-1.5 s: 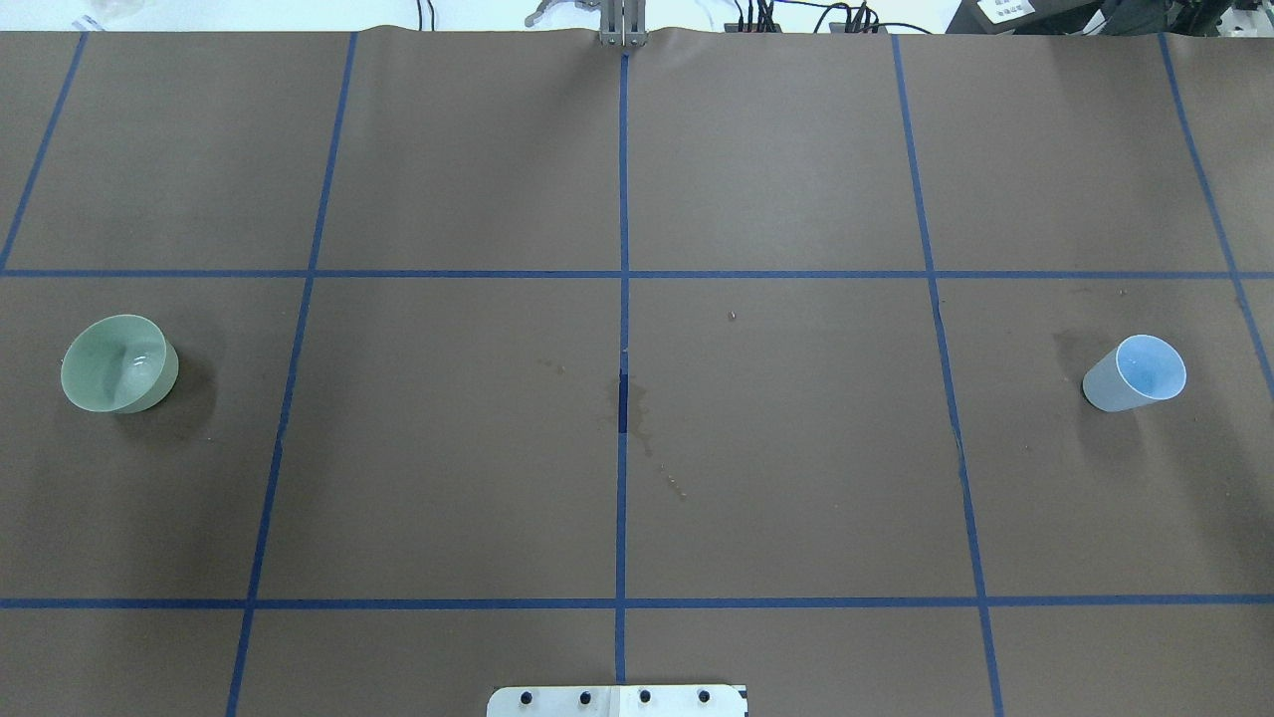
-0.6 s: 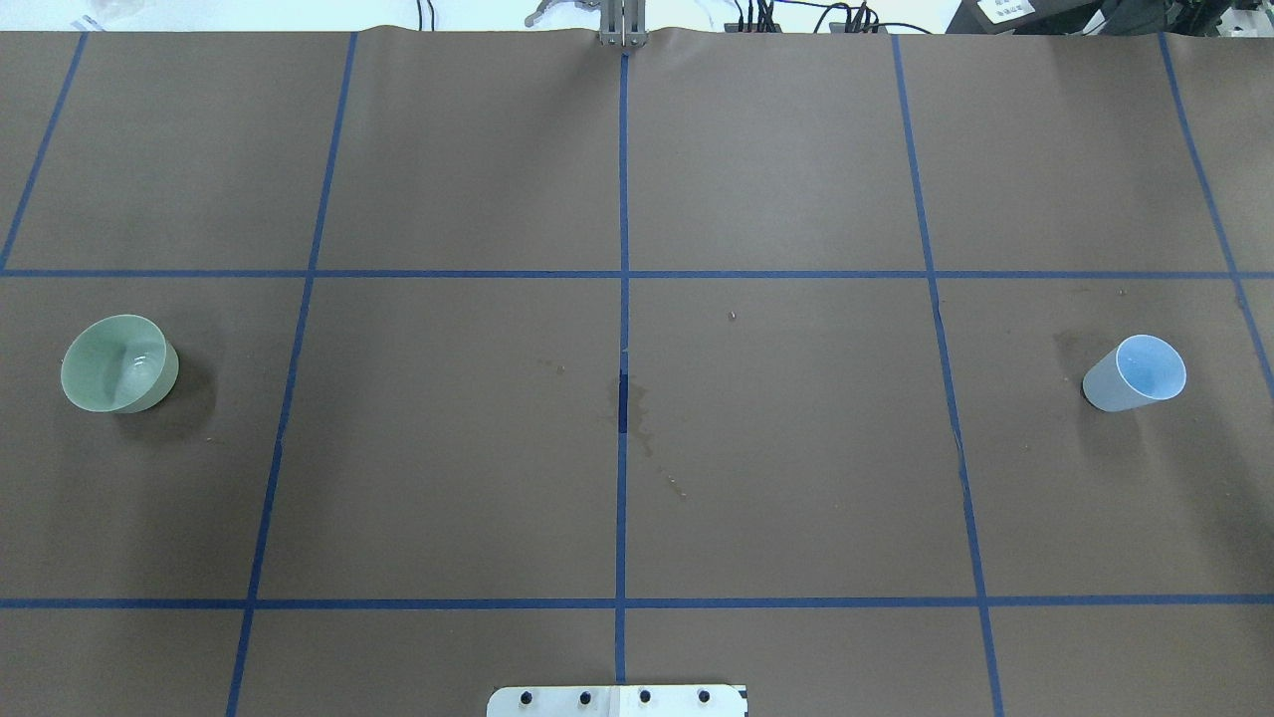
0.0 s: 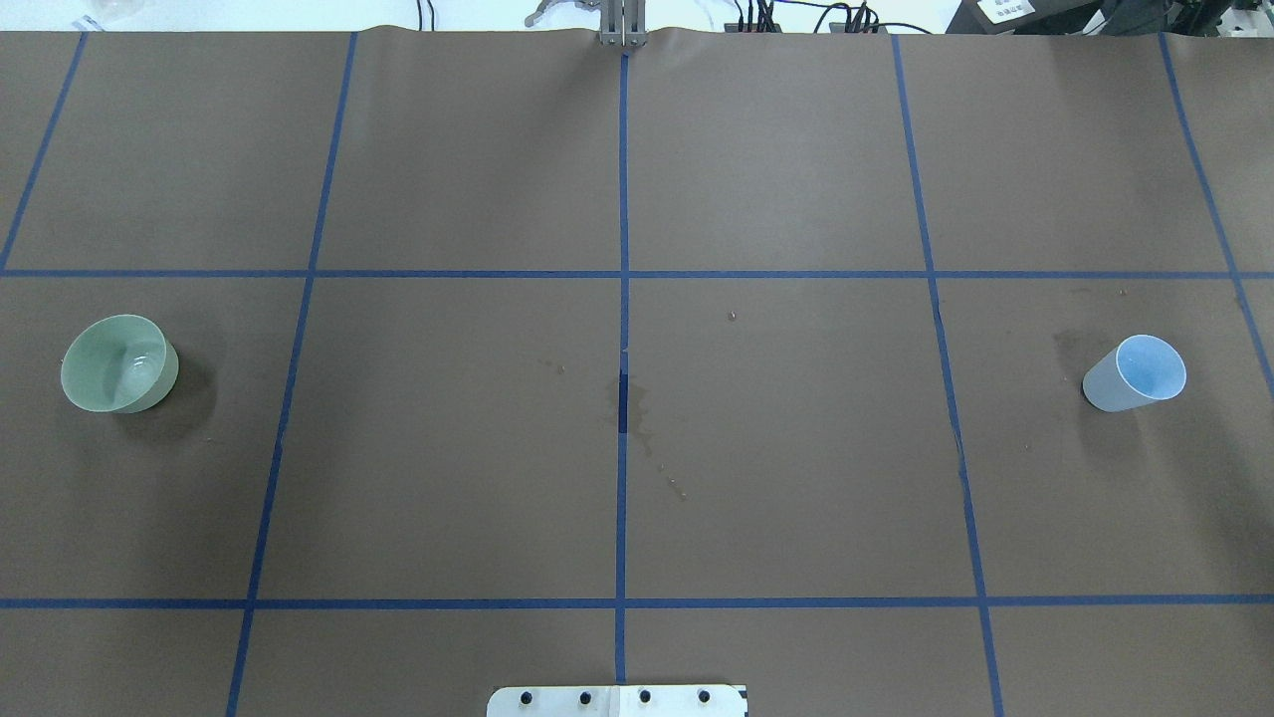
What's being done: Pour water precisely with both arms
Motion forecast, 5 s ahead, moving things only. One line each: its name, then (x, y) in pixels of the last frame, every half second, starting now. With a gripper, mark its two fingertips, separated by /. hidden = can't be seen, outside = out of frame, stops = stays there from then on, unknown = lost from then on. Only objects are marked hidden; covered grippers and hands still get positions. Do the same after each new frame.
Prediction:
pale green bowl: (120, 364) (120, 364) (120, 364) (120, 364) (120, 364) (139, 363) (244, 306) (422, 325) (591, 366) (631, 385) (635, 393)
robot's left gripper: outside outside outside/(36, 333) (23, 343)/(90, 348) (52, 357)/(106, 363) (104, 362)/(107, 363) (200, 311)/(202, 311) (394, 346)/(396, 345) (549, 381)/(551, 380) (585, 393)/(587, 393) (587, 403)/(589, 403)

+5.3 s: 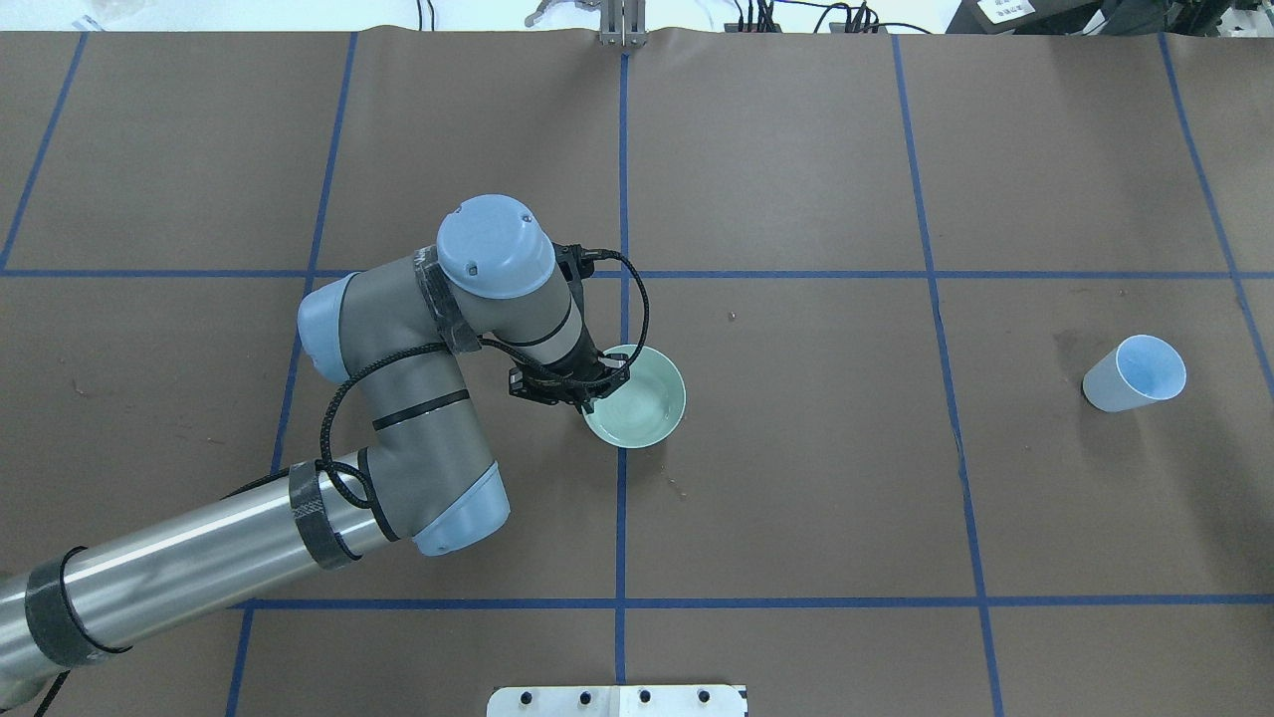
robot's left gripper: (584, 404)/(586, 404) (580, 403)/(584, 402) (554, 397)/(602, 392) (535, 371)/(612, 361) (526, 359)/(604, 346) (512, 340)/(590, 326) (506, 336)/(584, 321) stops
robot's right gripper: outside outside outside outside (1261, 367)/outside (1224, 380)/(1266, 337) (1164, 389)/(1205, 345) (1160, 410)/(1199, 366) (1146, 414)/(1185, 371) (1134, 418)/(1176, 376) (1117, 415)/(1162, 375)

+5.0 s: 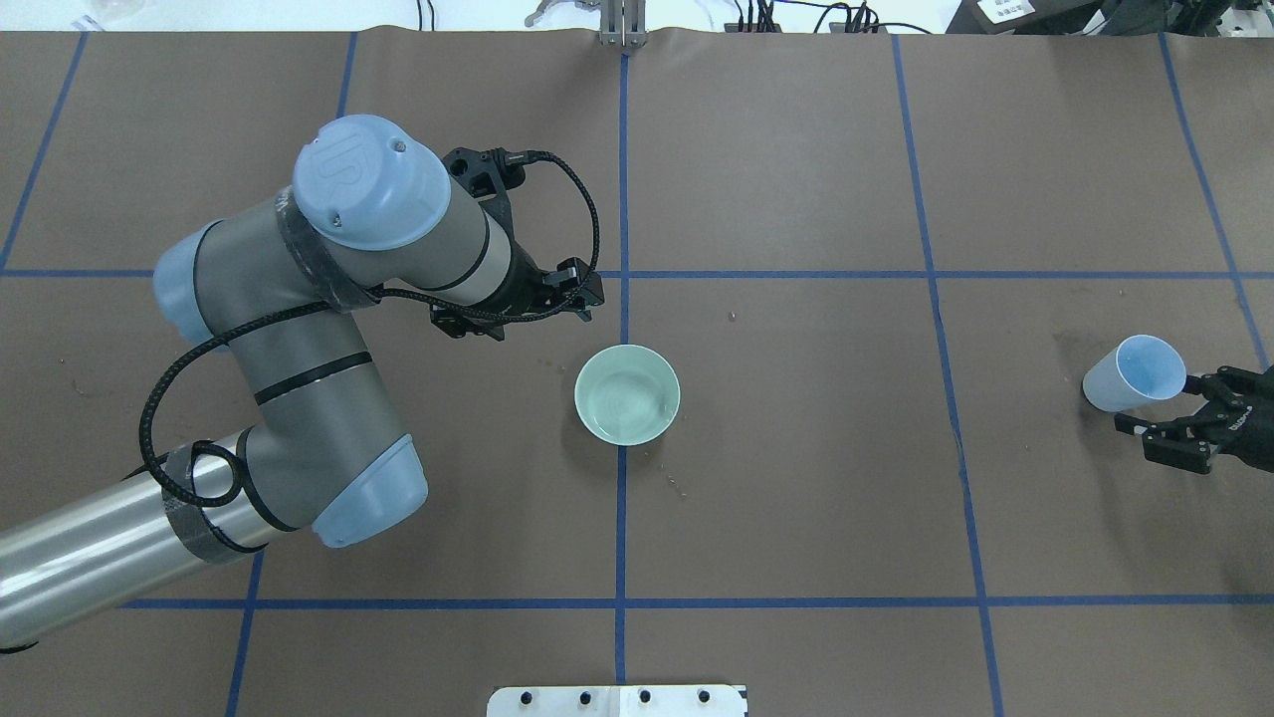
light blue cup: (1135, 372) (1135, 372) (1135, 372) (1135, 372) (1135, 372) (1113, 360) (1087, 344) (1060, 329) (948, 332) (874, 335) (779, 379)
robot's left gripper: (504, 329)/(583, 312) (503, 328)/(582, 312) (502, 326)/(580, 309) (499, 326)/(577, 309) (498, 324)/(577, 307) (496, 322)/(575, 304) (492, 317)/(572, 299) (483, 297)/(562, 278) (407, 246)/(487, 237) (284, 205)/(363, 206) (241, 185)/(320, 188)
robot's right gripper: (1115, 415)/(1160, 376) (1094, 410)/(1139, 371) (1097, 400)/(1142, 361) (1099, 389)/(1147, 352) (1098, 388)/(1143, 352) (1095, 387)/(1136, 353) (1083, 374)/(1119, 345) (1023, 338)/(1058, 308) (944, 315)/(981, 285) (778, 373)/(817, 341) (698, 421)/(741, 385)

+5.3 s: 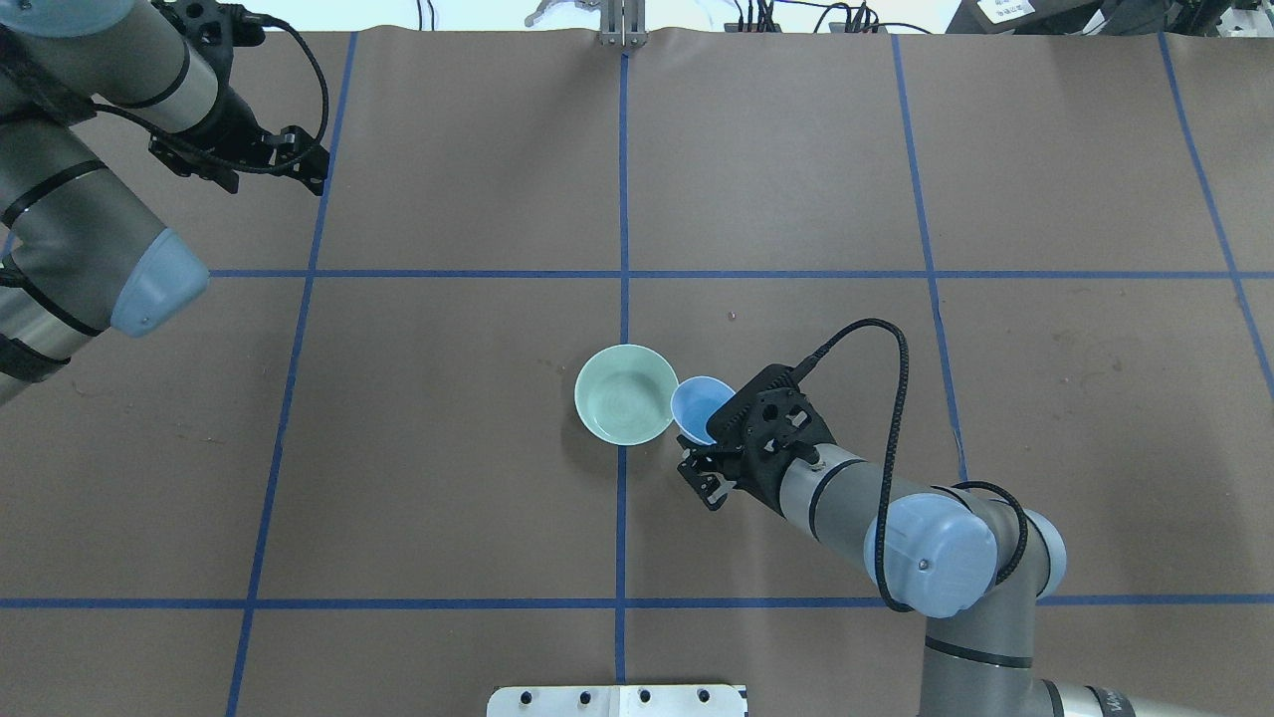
light blue cup: (703, 414) (670, 415) (660, 407) (655, 402) hidden hidden hidden hidden hidden hidden hidden
robot's left gripper: (237, 186)/(316, 189) (215, 194)/(293, 199) stops
robot's right gripper: (675, 439)/(718, 401) (655, 443)/(698, 403) (658, 426)/(701, 386) (652, 420)/(695, 380) (652, 417)/(693, 375) (659, 416)/(697, 370) (658, 409)/(692, 360) (666, 400)/(698, 349) (671, 393)/(703, 341) (661, 389)/(699, 342) (661, 382)/(706, 342)

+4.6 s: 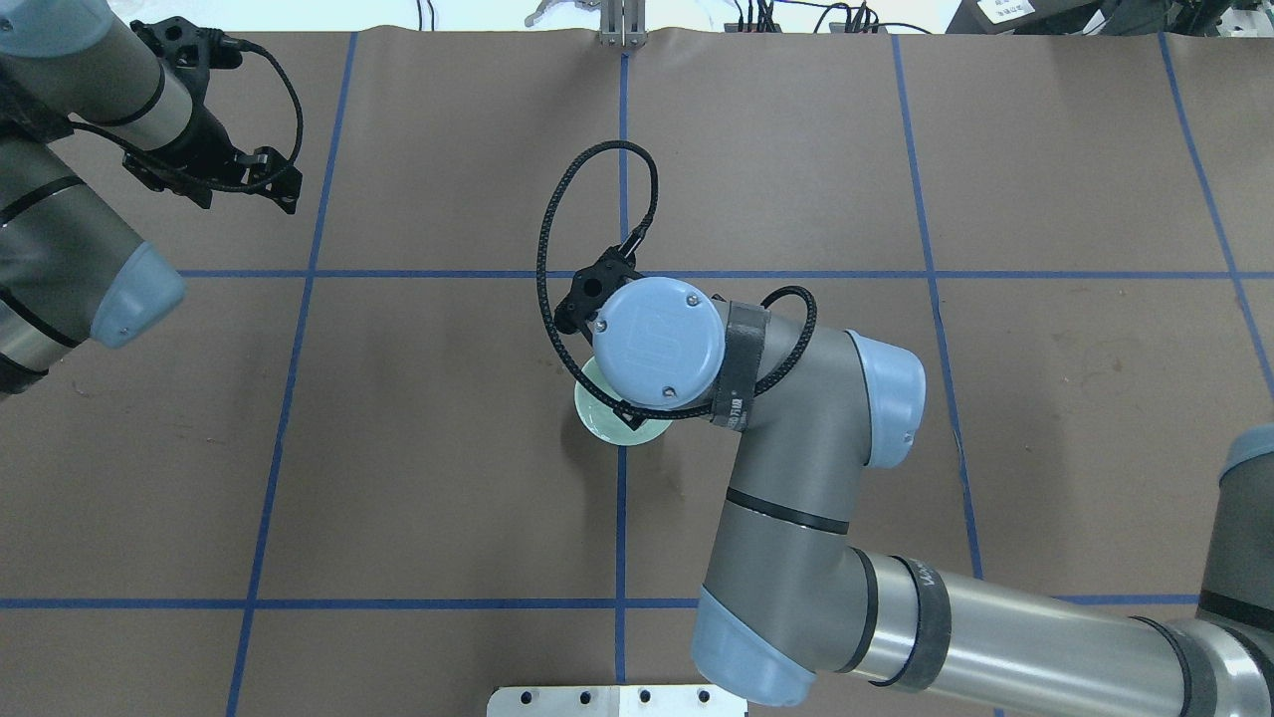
light blue cup: hidden (723, 356) (748, 349) (967, 341) (1129, 355) (1173, 365) (1159, 355) (1126, 337) (1106, 340) (1105, 345) (1110, 353)
robot's right gripper: (659, 388)/(698, 343) (670, 381)/(716, 343) (787, 350)/(832, 318) (971, 340)/(1012, 312) (1093, 366)/(1127, 341) (1143, 377)/(1176, 351) (1124, 358)/(1156, 330) (1090, 344)/(1121, 314) (1073, 352)/(1103, 321) (1071, 357)/(1102, 326) (1079, 367)/(1112, 333)

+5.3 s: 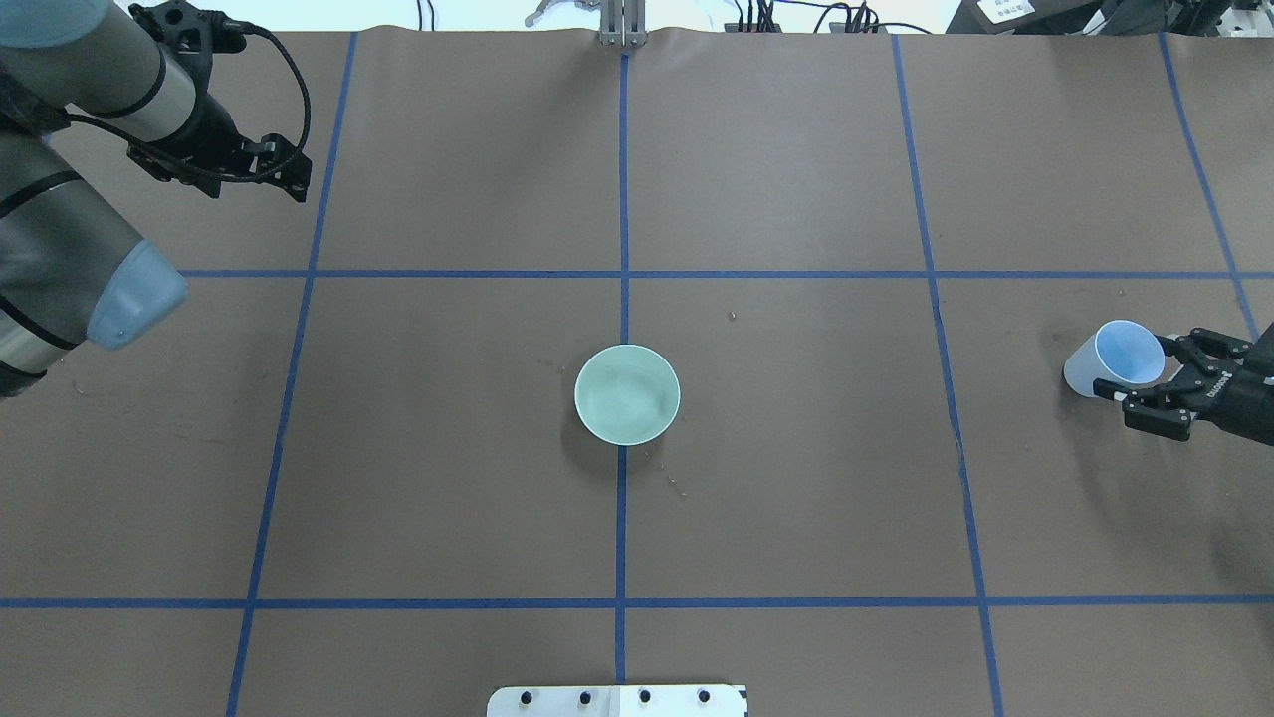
pale green bowl: (627, 394) (627, 394) (627, 394) (627, 394) (627, 394) (627, 394) (627, 394) (627, 394) (614, 380) (523, 285) (422, 271)
robot's left gripper: (220, 190)/(299, 195) (219, 190)/(298, 195) (228, 191)/(308, 194) (306, 235)/(385, 227) (455, 341)/(534, 332) (516, 385)/(589, 380) (535, 391)/(595, 387) (566, 407)/(586, 405) (572, 385)/(573, 385) (470, 292)/(471, 292) (265, 279)/(266, 279)
robot's right gripper: (1093, 381)/(1134, 337) (1150, 417)/(1191, 371) (1219, 460)/(1259, 413) (1263, 398)/outside outside outside outside outside outside outside (1270, 196)/outside

